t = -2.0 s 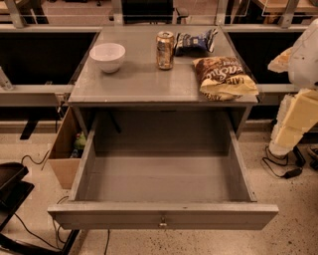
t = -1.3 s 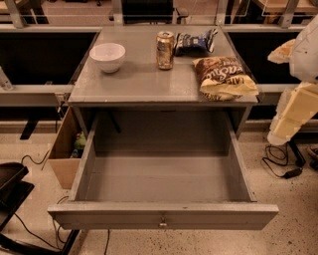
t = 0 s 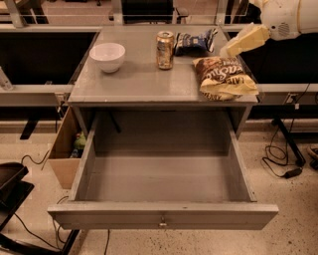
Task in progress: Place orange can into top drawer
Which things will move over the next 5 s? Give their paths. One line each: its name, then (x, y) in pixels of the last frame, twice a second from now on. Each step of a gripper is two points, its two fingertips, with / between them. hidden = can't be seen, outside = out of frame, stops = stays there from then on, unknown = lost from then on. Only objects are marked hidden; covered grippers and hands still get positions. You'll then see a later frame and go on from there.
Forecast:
orange can: (165, 50) (165, 50) (165, 50) (165, 50) (165, 50) (165, 50) (165, 50) (164, 51) (165, 47) (166, 41) (169, 29)
robot gripper: (222, 54)/(250, 1) (206, 54)/(235, 6) (190, 55)/(221, 10) (173, 51)/(206, 15) (162, 50)/(195, 20) (153, 49)/(183, 26) (149, 48)/(168, 33) (152, 45)/(160, 36) (153, 41)/(159, 32) (154, 36)/(160, 26) (156, 25)/(162, 13)

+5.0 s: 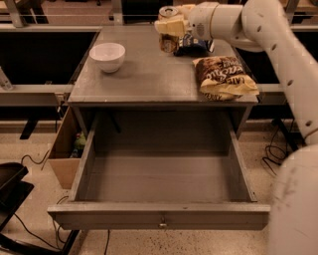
orange can: (169, 29) (170, 38) (162, 66) (156, 82) (150, 95) (141, 113) (127, 142) (130, 147) (135, 150) (139, 153) (139, 153)
robot gripper: (156, 25)/(162, 13) (156, 35)/(164, 19) (149, 64)/(156, 46) (143, 80)/(150, 62) (137, 95)/(144, 76) (128, 114)/(135, 94) (114, 144)/(121, 124) (118, 150)/(124, 129) (124, 154)/(130, 133) (128, 157)/(134, 136) (128, 157)/(134, 136)

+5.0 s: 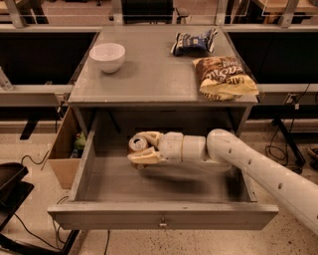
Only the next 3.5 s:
robot gripper: (128, 157)/(134, 136) (128, 156)/(137, 130) (130, 166)/(142, 125) (136, 174)/(148, 119) (148, 175)/(151, 115) (180, 170)/(174, 105) (213, 165)/(197, 96) (224, 166)/(210, 95)

